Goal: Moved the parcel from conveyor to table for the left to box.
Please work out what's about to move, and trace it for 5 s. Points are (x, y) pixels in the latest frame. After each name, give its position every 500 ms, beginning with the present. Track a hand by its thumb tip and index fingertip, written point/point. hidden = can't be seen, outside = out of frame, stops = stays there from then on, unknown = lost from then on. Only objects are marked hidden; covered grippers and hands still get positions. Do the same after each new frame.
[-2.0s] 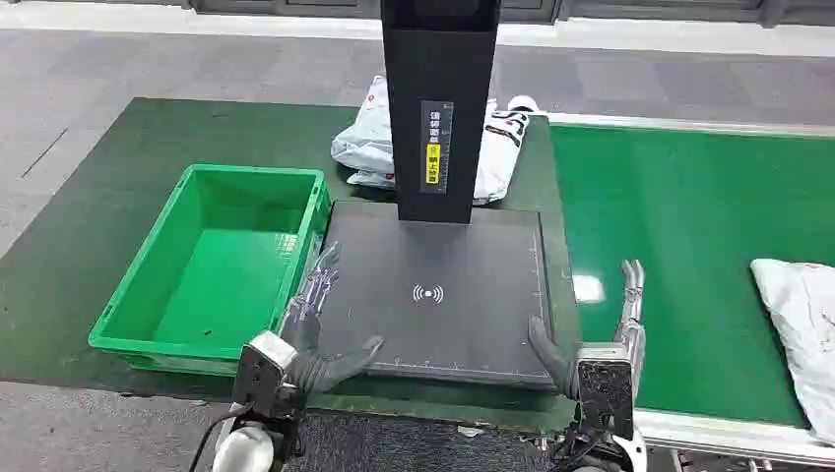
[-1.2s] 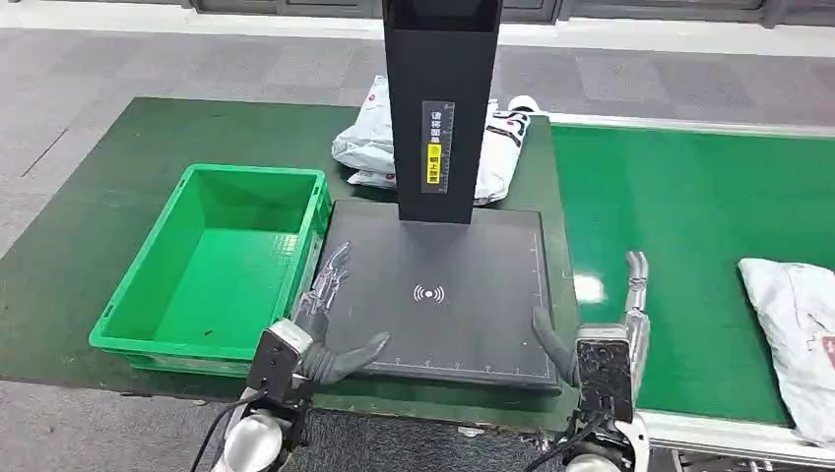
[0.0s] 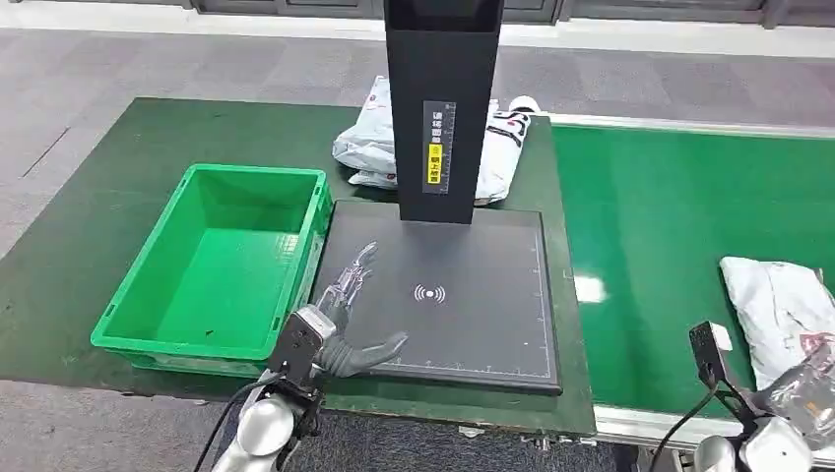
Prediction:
small white parcel with red logo: (793, 343) (787, 342) (778, 342) (772, 342) (766, 340) (756, 338) (745, 337) (733, 335) (721, 337) (701, 305) (707, 232)
left robot hand: (406, 336)/(376, 243) (406, 336)/(376, 245) (404, 336)/(375, 245) (400, 335)/(370, 243) (405, 338)/(377, 245) (410, 339)/(382, 246) (412, 339)/(384, 246) (414, 339)/(386, 246) (412, 337)/(383, 245) (402, 334)/(373, 244) (391, 331)/(357, 243)
right robot hand: (772, 395)/(826, 343) (753, 411)/(787, 379) (748, 403)/(785, 371) (739, 393)/(773, 356) (749, 399)/(797, 362) (751, 402)/(799, 368) (743, 400)/(780, 372) (735, 398)/(761, 376) (713, 393)/(734, 378) (682, 352)/(705, 339) (707, 283)/(736, 260)

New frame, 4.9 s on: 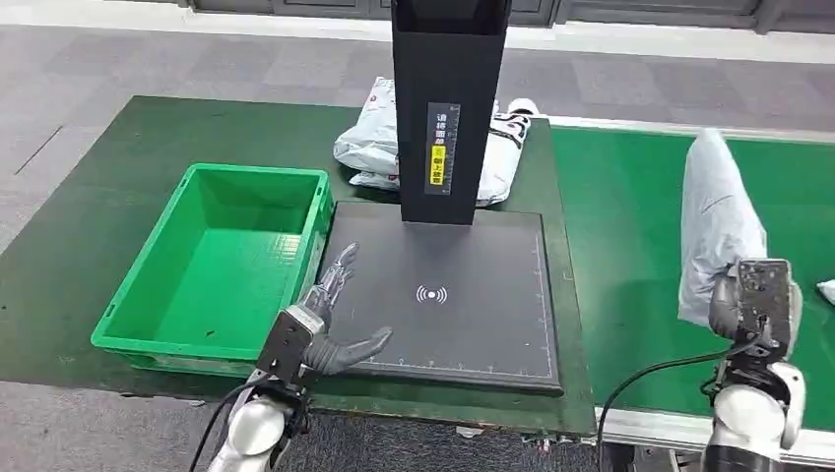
small white parcel with red logo: (720, 235) (655, 223) (590, 211) (534, 256) (496, 267) (468, 275) (467, 276) (467, 276) (467, 276) (467, 276) (475, 289)
large white parcel with black and red print: (831, 293) (830, 296) (828, 299) (827, 303) (826, 309) (826, 316) (826, 321) (826, 326) (826, 331) (825, 335) (822, 338)
left robot hand: (390, 331)/(356, 244) (393, 329)/(359, 239) (397, 326)/(361, 235) (398, 314)/(360, 223) (397, 314)/(357, 220) (398, 313)/(357, 218) (398, 313)/(357, 219) (389, 314)/(350, 224) (393, 331)/(360, 249) (395, 326)/(394, 275) (411, 328)/(410, 298)
right robot hand: (718, 284)/(746, 262) (664, 276)/(697, 250) (611, 267)/(647, 239) (535, 288)/(558, 259) (468, 299)/(468, 267) (395, 317)/(436, 244) (398, 291)/(440, 215) (427, 263)/(492, 167) (538, 275)/(621, 200) (560, 282)/(647, 211) (549, 288)/(635, 208)

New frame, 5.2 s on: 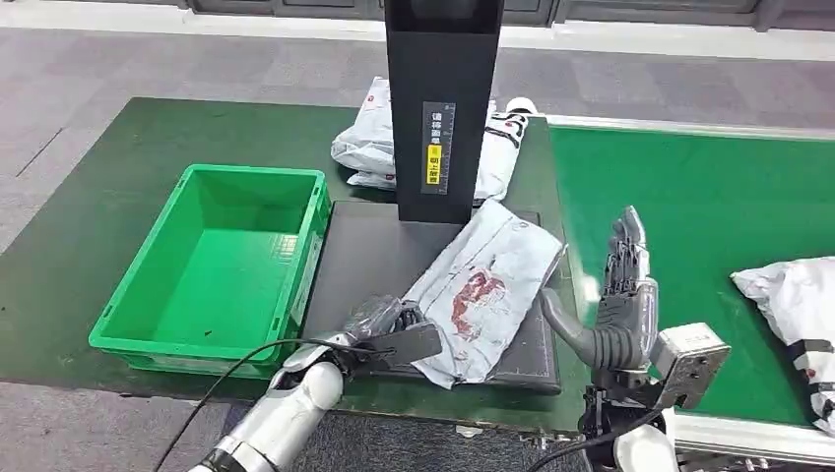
large white parcel with black and red print: (821, 339) (815, 339) (811, 339) (807, 338) (802, 338) (796, 337) (789, 336) (782, 335) (772, 334) (765, 333) (757, 331)
left robot hand: (417, 329)/(416, 308) (417, 327)/(419, 308) (387, 293)/(383, 274) (357, 259)/(347, 241) (326, 224)/(311, 207) (310, 215)/(302, 198) (308, 214)/(301, 198) (341, 244)/(339, 214) (423, 321)/(436, 256) (431, 331)/(445, 273) (438, 342)/(454, 289)
right robot hand: (544, 291)/(630, 207) (544, 289)/(631, 207) (568, 294)/(659, 236) (591, 298)/(687, 264) (614, 303)/(715, 292) (609, 318)/(701, 295) (607, 319)/(696, 296) (609, 321)/(698, 300) (613, 323)/(702, 309) (612, 322)/(701, 303) (611, 321)/(699, 296)

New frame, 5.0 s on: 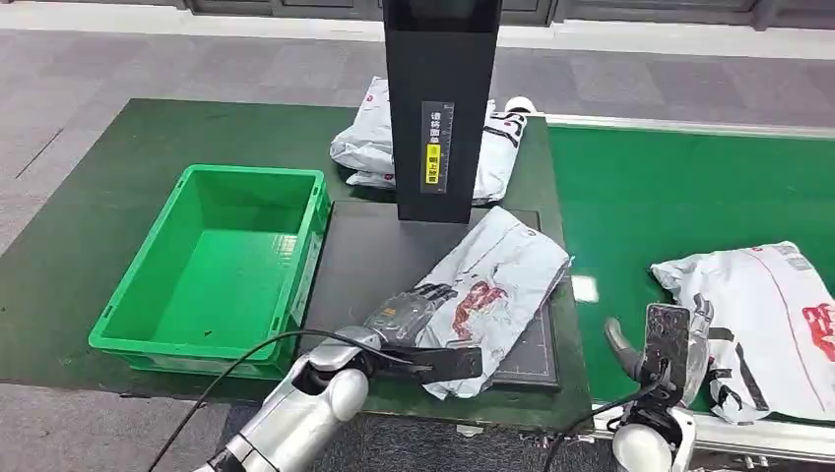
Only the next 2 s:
small white parcel with red logo: (479, 300) (489, 294) (480, 290) (445, 272) (421, 258)
large white parcel with black and red print: (757, 331) (750, 332) (742, 330) (734, 329) (729, 329)
left robot hand: (438, 342)/(454, 289) (456, 339)/(467, 308) (456, 340)/(466, 321) (435, 315)/(443, 297) (420, 296)/(427, 276)
right robot hand: (611, 321)/(699, 296) (607, 316)/(695, 291) (607, 314)/(694, 289) (615, 319)/(706, 297) (621, 323)/(715, 303)

